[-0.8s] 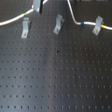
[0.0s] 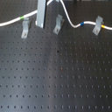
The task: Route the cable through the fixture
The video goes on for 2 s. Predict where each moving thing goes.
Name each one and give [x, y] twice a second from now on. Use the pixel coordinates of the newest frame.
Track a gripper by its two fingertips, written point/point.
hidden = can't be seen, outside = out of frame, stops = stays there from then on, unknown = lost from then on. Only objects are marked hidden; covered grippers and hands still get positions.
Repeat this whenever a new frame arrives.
white cable with colored bands: [56, 17] [56, 20] [56, 21] stops
robot gripper: [58, 1]/[57, 0] [56, 9]/[56, 7] [55, 13]/[55, 11] [55, 15]/[54, 12] [54, 16]/[53, 14]

